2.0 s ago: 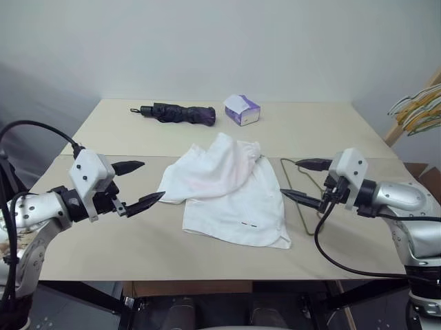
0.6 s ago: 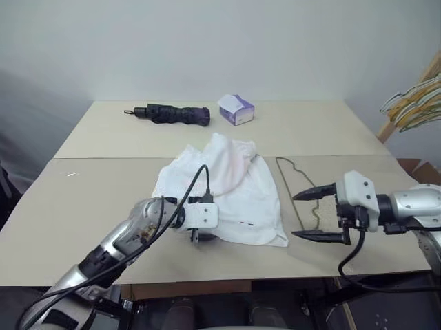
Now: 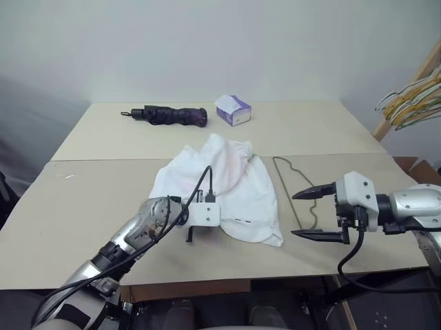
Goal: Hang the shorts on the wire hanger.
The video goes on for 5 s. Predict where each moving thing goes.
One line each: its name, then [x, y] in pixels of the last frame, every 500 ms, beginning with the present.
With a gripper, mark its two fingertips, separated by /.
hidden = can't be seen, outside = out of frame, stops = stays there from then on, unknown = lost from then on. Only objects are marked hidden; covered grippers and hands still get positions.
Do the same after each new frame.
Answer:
white shorts: [219, 190] [181, 183] [176, 185] [174, 184] [173, 183] [171, 183] [169, 185] [167, 187] [167, 187] [172, 187] [191, 187]
left gripper: [216, 220]/[217, 223] [153, 196]/[154, 199] [123, 198]/[123, 230] [140, 209]/[140, 231] [157, 220]/[158, 231] [162, 224]/[163, 229] [149, 223]/[150, 227] [136, 221]/[137, 225] [136, 221]/[137, 225] [141, 222]/[142, 227] [157, 217]/[158, 221]
right gripper: [291, 197]/[290, 232] [289, 196]/[287, 230] [286, 198]/[284, 232] [282, 198]/[280, 232] [278, 198]/[275, 232] [269, 195]/[267, 228] [240, 188]/[243, 216] [212, 181]/[219, 205] [218, 192]/[220, 196] [223, 190]/[225, 193] [245, 197]/[247, 200]

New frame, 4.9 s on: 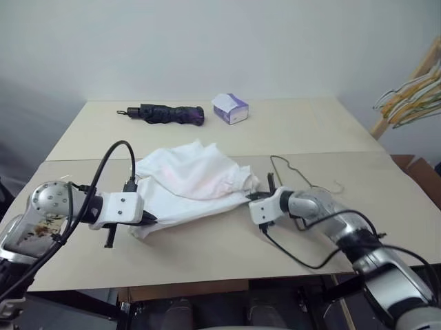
white shorts: [191, 186] [193, 192] [189, 115] [192, 93] [195, 147] [190, 183] [186, 218] [188, 217] [188, 217] [190, 217] [195, 216]
green wire hanger: [301, 189] [293, 188] [293, 187] [292, 185] [286, 184] [285, 185] [284, 187] [288, 186] [288, 186] [293, 180] [283, 125]
left gripper: [157, 218]/[158, 222] [157, 212]/[157, 216] outside [140, 63]/[141, 68] [147, 137]/[146, 145] [143, 203]/[136, 221] [139, 270]/[127, 298] [162, 191]/[166, 227] [177, 175]/[185, 211] [178, 174]/[188, 207] [176, 146]/[192, 174]
right gripper: [245, 196]/[247, 199] [245, 203]/[246, 206] outside [252, 104]/[252, 109] [250, 154]/[250, 161] [251, 193]/[253, 207] [251, 232]/[256, 252] [297, 199]/[288, 216] [300, 194]/[293, 208] [298, 202]/[295, 207] [303, 150]/[301, 154]

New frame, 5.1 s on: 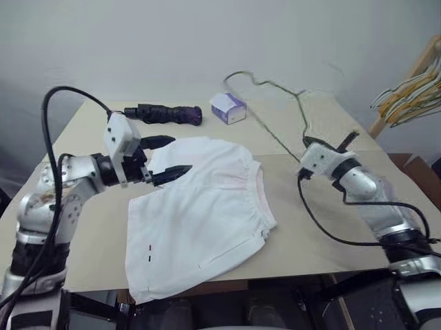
white shorts: [196, 216] [186, 220] [176, 225] [174, 225] [174, 225] [174, 225] [173, 226] [174, 226] [181, 221] [184, 220] [185, 220]
green wire hanger: [280, 111] [259, 131] [247, 148] [244, 149] [241, 152] [240, 149] [237, 151] [234, 173] [237, 174] [246, 174] [263, 177]
left gripper: [176, 139]/[193, 166] [189, 149]/[201, 172] [197, 170]/[202, 189] [203, 181]/[203, 184] [201, 168]/[205, 185] [203, 181]/[203, 184] [201, 179]/[202, 183] [191, 182]/[192, 186] [194, 182]/[195, 187] [192, 175]/[194, 186] [186, 157]/[187, 185]
right gripper: [305, 137]/[302, 140] [291, 142]/[289, 146] [283, 146]/[282, 151] [281, 147]/[280, 152] [279, 147]/[278, 152] [279, 146]/[278, 151] [272, 148]/[270, 164] [281, 157]/[275, 188] [274, 175]/[272, 195] [277, 193]/[275, 197] [289, 210]/[288, 214]

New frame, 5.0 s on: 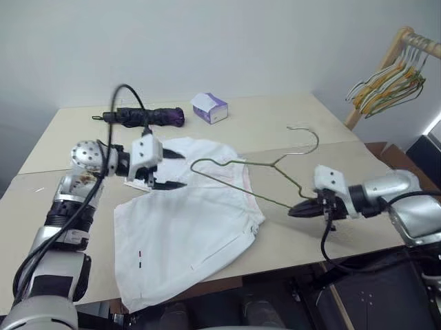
white shorts: [185, 220] [185, 220] [187, 218] [189, 217] [194, 215] [197, 211] [195, 208] [190, 215] [186, 216] [182, 216] [179, 218]
green wire hanger: [263, 177] [296, 190] [290, 188] [274, 184] [266, 180] [269, 171] [238, 143] [221, 172] [221, 171] [219, 166] [213, 161]
left gripper: [186, 157]/[187, 185] [191, 157]/[199, 189] [187, 159]/[194, 192] [185, 160]/[193, 194] [185, 159]/[193, 195] [185, 159]/[193, 195] [175, 126]/[183, 163] [179, 136]/[178, 168] [185, 166]/[186, 175] [183, 170]/[185, 173] [174, 175]/[177, 178]
right gripper: [289, 210]/[288, 214] [297, 229]/[297, 232] [291, 227]/[291, 230] [280, 222]/[280, 225] [275, 217]/[275, 219] [276, 204]/[276, 207] [271, 171]/[270, 175] [263, 188]/[262, 192] [263, 191]/[262, 195] [270, 185]/[263, 202] [272, 192]/[260, 207]

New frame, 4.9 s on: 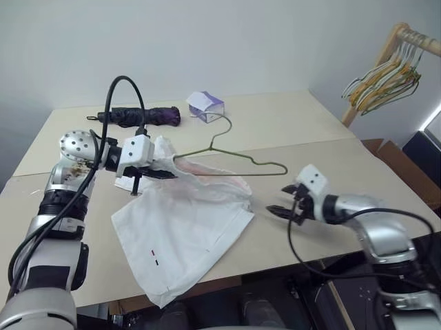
white shorts: [179, 218] [181, 218] [186, 217] [191, 217] [203, 211] [224, 198] [229, 202] [233, 205] [245, 215] [258, 219] [339, 184]
green wire hanger: [213, 161] [211, 159] [205, 169] [200, 179] [201, 177] [209, 164] [216, 164] [222, 162] [247, 169] [288, 168] [407, 141]
left gripper: [174, 175]/[177, 178] [174, 176]/[176, 179] [166, 182]/[168, 185] [158, 188]/[159, 191] [160, 186]/[161, 189] [171, 177]/[173, 180] [177, 176]/[179, 179] [183, 173]/[185, 177] [181, 132]/[188, 154] [194, 98]/[208, 129] [227, 95]/[244, 126]
right gripper: [281, 190]/[266, 208] [236, 201]/[235, 205] [245, 195]/[244, 199] [253, 189]/[253, 193] [256, 186]/[252, 193] [259, 183]/[247, 201] [260, 178]/[254, 188] [261, 175]/[260, 179] [279, 194]/[279, 199] [302, 209]/[302, 213] [381, 168]/[377, 179]

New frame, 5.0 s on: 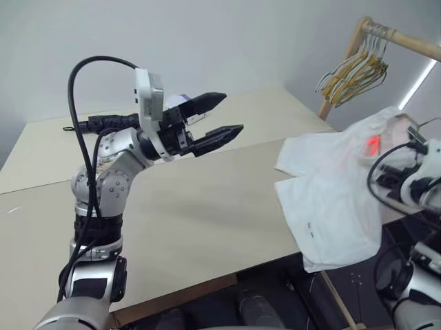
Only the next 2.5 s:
white shorts: [339, 184] [378, 186] [389, 192] [392, 196] [393, 203] [393, 206]
left gripper: [227, 95]/[244, 126] [223, 89]/[242, 119] [221, 89]/[241, 119] [219, 88]/[239, 120] [209, 101]/[229, 133] [198, 122]/[217, 153]
right gripper: [381, 168]/[377, 179] [424, 158]/[423, 163] [428, 161]/[429, 166] [428, 154]/[426, 163] [423, 128]/[396, 131] [380, 112]/[342, 124]

